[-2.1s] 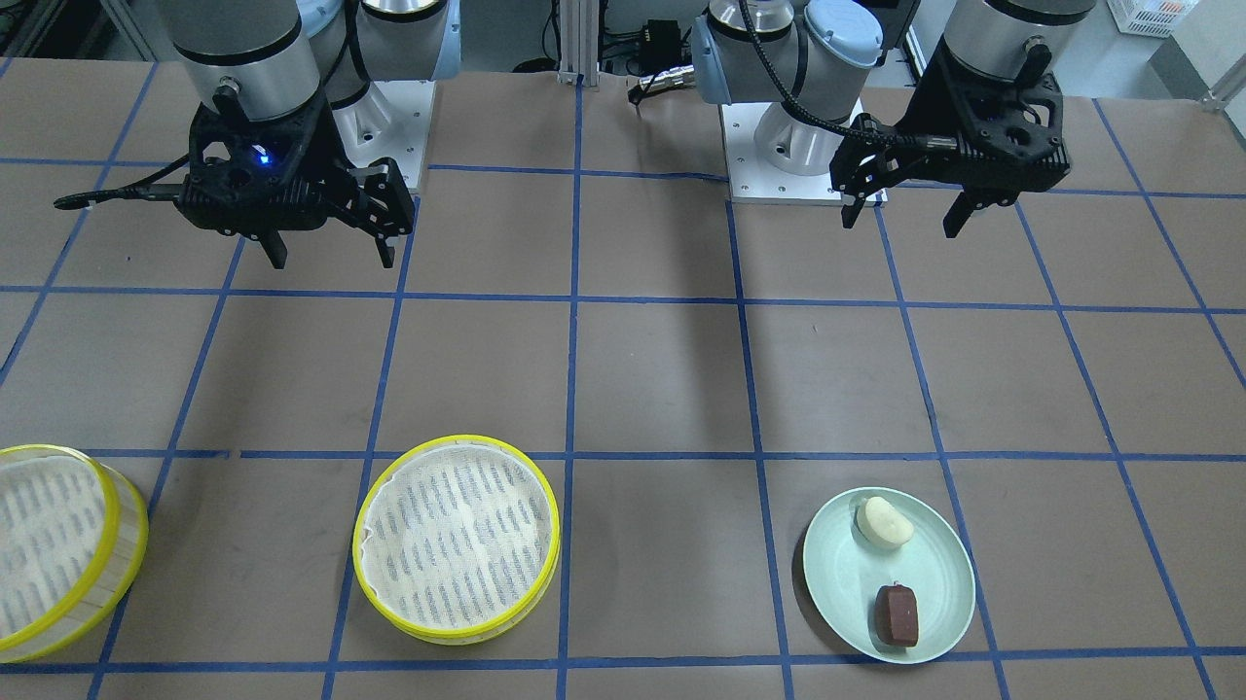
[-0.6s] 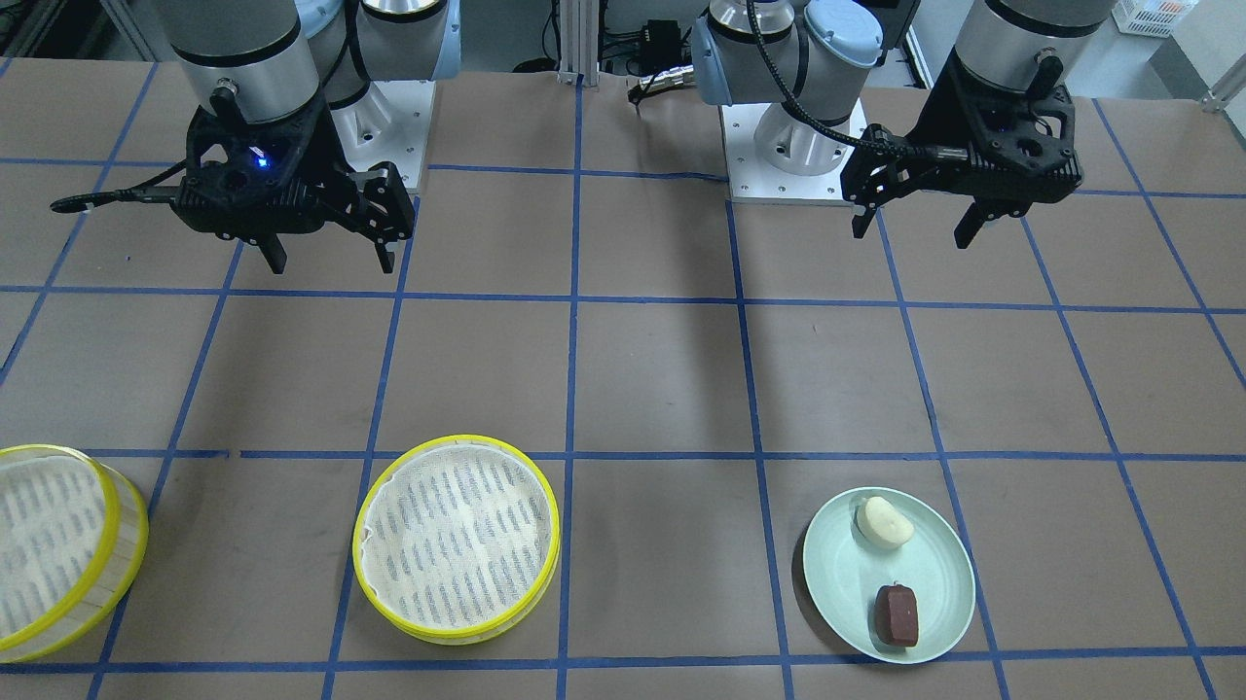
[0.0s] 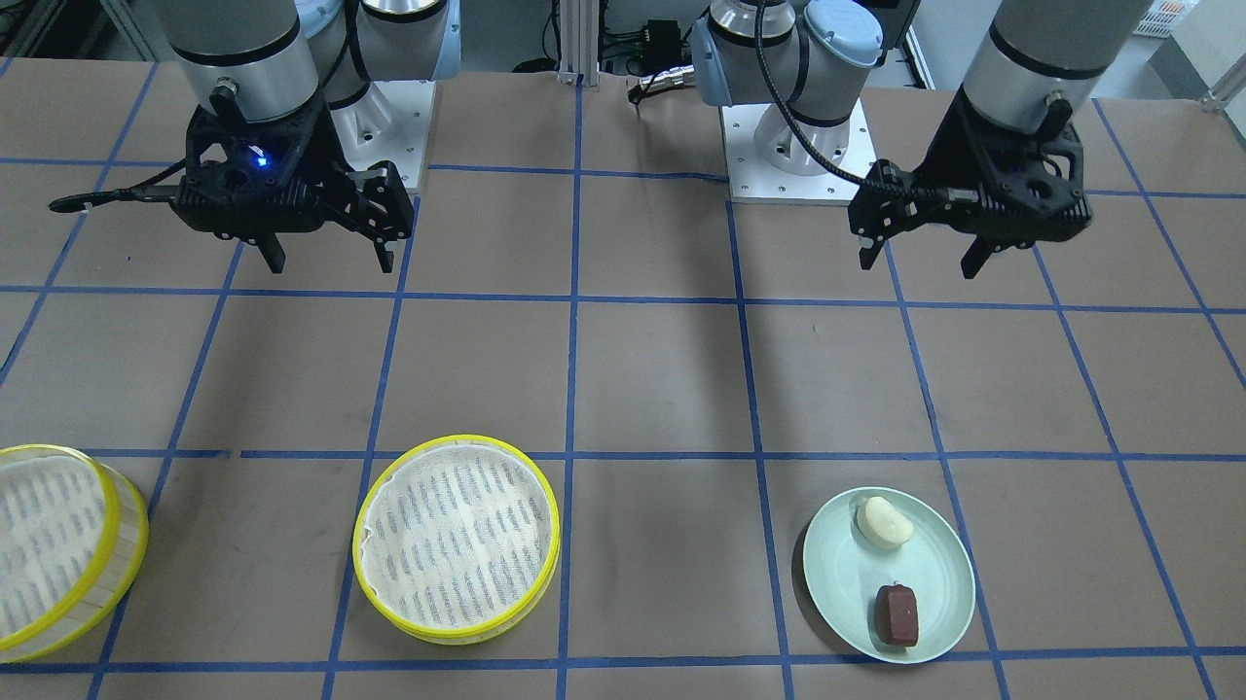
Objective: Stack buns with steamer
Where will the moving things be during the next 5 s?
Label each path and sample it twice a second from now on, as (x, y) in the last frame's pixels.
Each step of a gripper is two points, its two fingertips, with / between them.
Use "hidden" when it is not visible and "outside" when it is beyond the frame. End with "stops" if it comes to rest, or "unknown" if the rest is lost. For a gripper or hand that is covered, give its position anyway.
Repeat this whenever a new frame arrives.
white bun: (886, 519) (886, 519) (886, 519) (887, 523) (874, 529) (852, 535) (830, 541) (743, 548) (594, 555) (526, 547) (474, 536)
robot's left gripper: (959, 280)/(868, 272) (990, 410)/(903, 409) (955, 495)/(883, 505) (919, 522)/(857, 535) (899, 528)/(851, 539) (879, 529)/(873, 530) (873, 540)/(867, 543) (748, 552)/(744, 554) (594, 559)/(590, 561) (497, 532)/(493, 535) (491, 506)/(452, 530)
robot's right gripper: (387, 268)/(287, 269) (360, 277)/(259, 277) (268, 320)/(163, 325) (165, 352)/(54, 357) (60, 393)/outside outside outside outside outside outside outside

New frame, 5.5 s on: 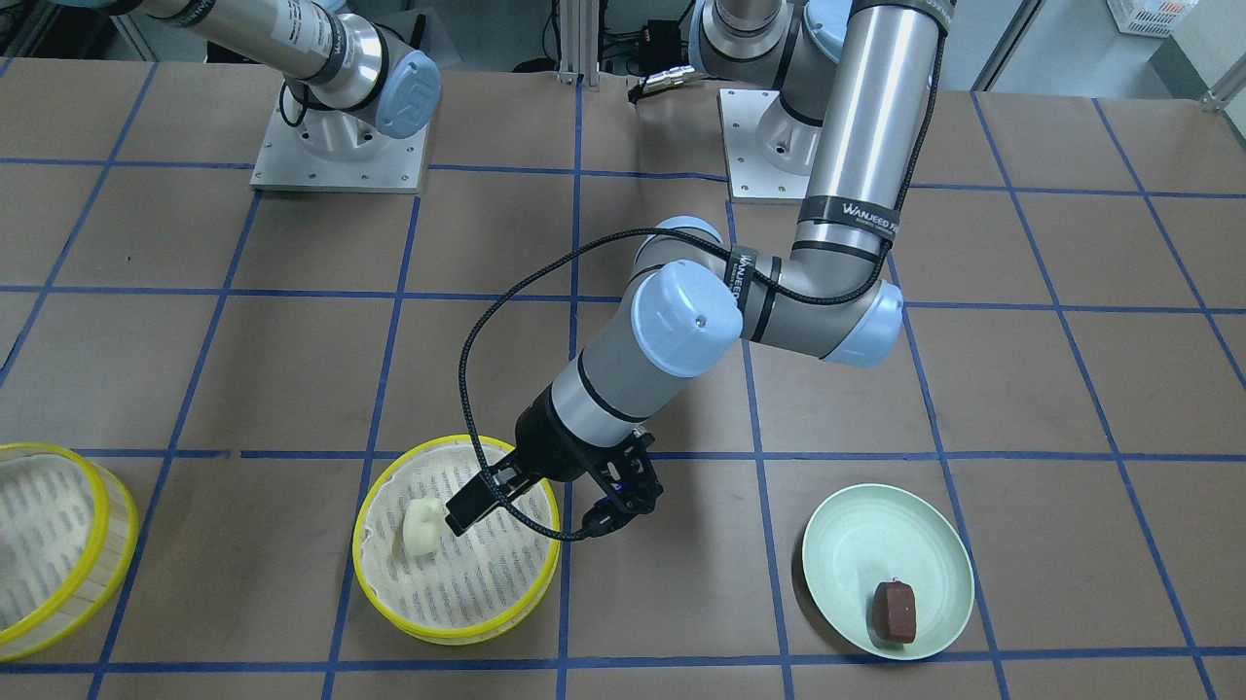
brown bun: (896, 612) (896, 612) (896, 612) (896, 612) (896, 612) (896, 612) (893, 614) (895, 611) (909, 599) (908, 572) (893, 547)
yellow-rimmed steamer tray: (23, 550) (20, 518) (16, 486) (17, 466) (24, 468) (31, 472) (59, 470) (121, 470) (285, 474) (404, 490) (451, 507)
robot's left gripper: (515, 497)/(454, 533) (647, 513)/(586, 541) (833, 489)/(761, 503) (990, 495)/(906, 498) (1012, 557)/(926, 556) (966, 615)/(893, 611) (929, 624)/(866, 619) (900, 621)/(873, 619) (909, 613)/(897, 613) (914, 569)/(906, 570) (883, 537)/(876, 539)
robot's right gripper: outside outside outside outside outside outside outside outside (156, 460)/(146, 459) (324, 467)/(314, 466) (363, 489)/(355, 488)

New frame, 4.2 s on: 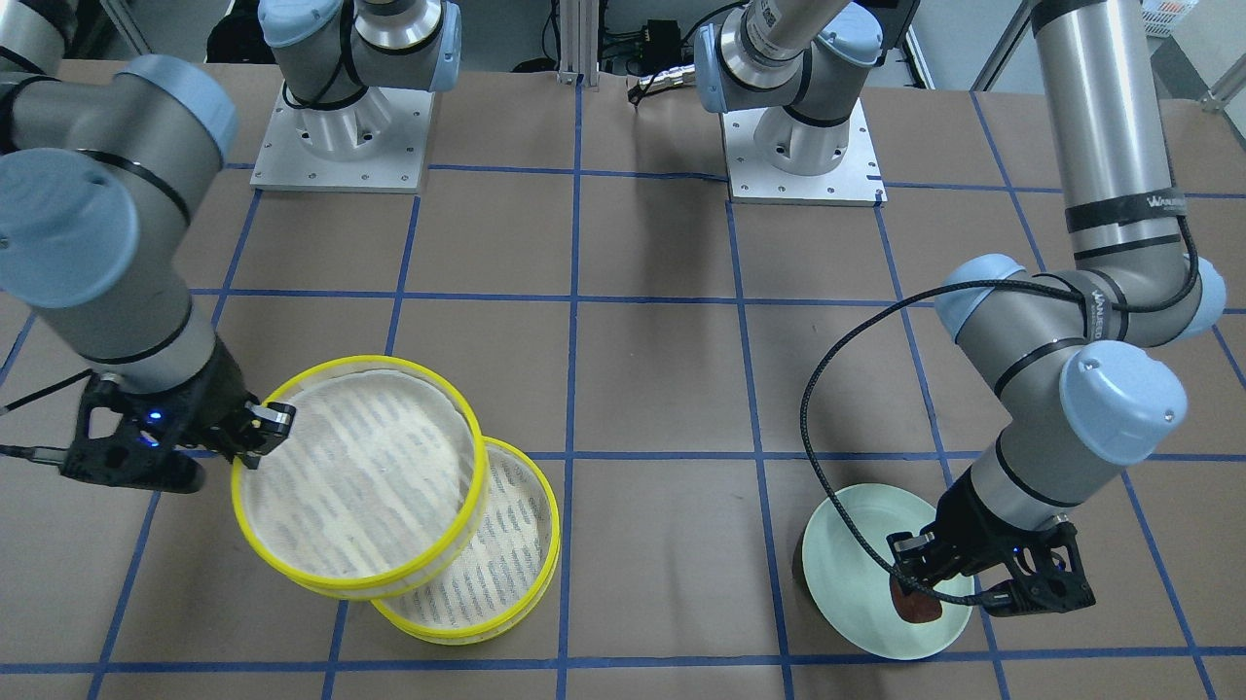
brown bun: (915, 593) (903, 555) (884, 544) (864, 536) (850, 531) (849, 531) (848, 531) (842, 531) (830, 531) (759, 529) (604, 517)
yellow-rimmed steamer tray: (360, 476) (441, 502) (450, 510) (449, 514) stops
robot's left gripper: (916, 595)/(905, 596) (905, 551)/(898, 553) (865, 530)/(858, 532) (855, 524)/(848, 527) (850, 524)/(843, 526) (848, 524)/(841, 526) (847, 524)/(840, 527) (841, 524)/(834, 527) (833, 524)/(826, 526) (753, 523)/(747, 526) (602, 514)/(595, 517)
robot's right gripper: (254, 459)/(245, 459) (350, 481)/(341, 479) (364, 491)/(356, 490) (354, 495)/(346, 494) (349, 504)/(341, 503) (352, 505)/(343, 504) (355, 504)/(346, 503) (358, 502)/(347, 501) (375, 502)/(324, 495) (367, 431)/(274, 422) (226, 317)/(112, 314)

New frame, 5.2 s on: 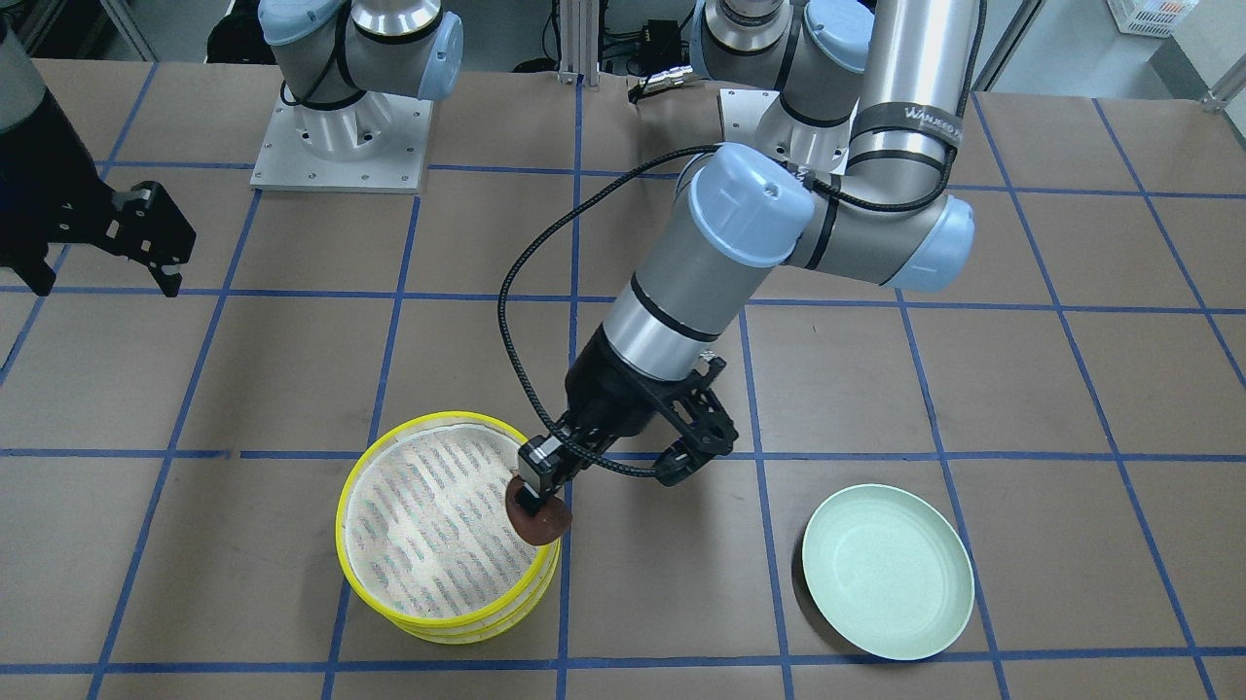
brown bun: (537, 511) (494, 506) (450, 500) (415, 498) (419, 509) stops
robot's left gripper: (534, 503)/(527, 507) (437, 474)/(431, 477) (448, 452)/(398, 475) (468, 448)/(399, 474) (545, 482)/(472, 500) (728, 454)/(650, 461) (920, 385)/(836, 390) (1014, 300)/(919, 301) (991, 259)/(894, 255) (964, 257)/(867, 249) (956, 258)/(860, 250)
robot's right gripper: (176, 289)/(58, 288) (185, 235)/(66, 230) (200, 228)/(81, 223) (204, 227)/(85, 223) (248, 223)/(132, 217) (369, 200)/(258, 195) (401, 209)/(292, 217) (393, 225)/(285, 234) (368, 233)/(259, 238) stops

